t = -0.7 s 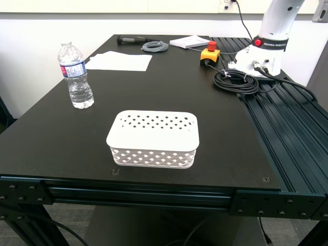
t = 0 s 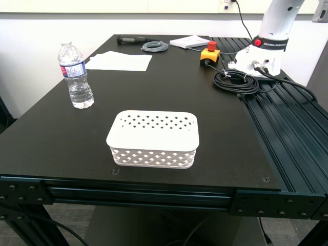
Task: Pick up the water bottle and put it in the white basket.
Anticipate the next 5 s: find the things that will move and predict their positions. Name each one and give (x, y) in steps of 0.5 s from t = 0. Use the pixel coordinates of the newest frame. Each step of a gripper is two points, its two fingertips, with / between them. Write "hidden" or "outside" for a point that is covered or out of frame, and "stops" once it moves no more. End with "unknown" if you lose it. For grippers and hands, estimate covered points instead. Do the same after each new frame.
clear plastic water bottle: (75, 75) (75, 75) (75, 75) (75, 75) (75, 75) (75, 75) (78, 76) (79, 75) (105, 22) (147, 46) (156, 78)
black robot gripper: outside outside outside (56, 17)/(60, 16) (56, 27)/(67, 26) (57, 38)/(73, 37) (60, 59)/(73, 58) (67, 67)/(73, 66) (87, 11)/(93, 8) (130, 32)/(138, 32) (140, 65)/(148, 67)

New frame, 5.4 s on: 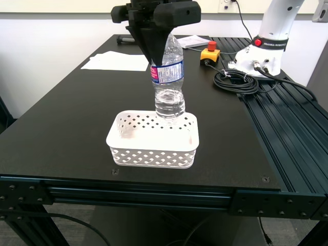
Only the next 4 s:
clear plastic water bottle: (168, 76) (119, 108) stops
black robot gripper: (152, 65)/(159, 66) (160, 22)/(172, 23) outside outside outside outside outside outside outside

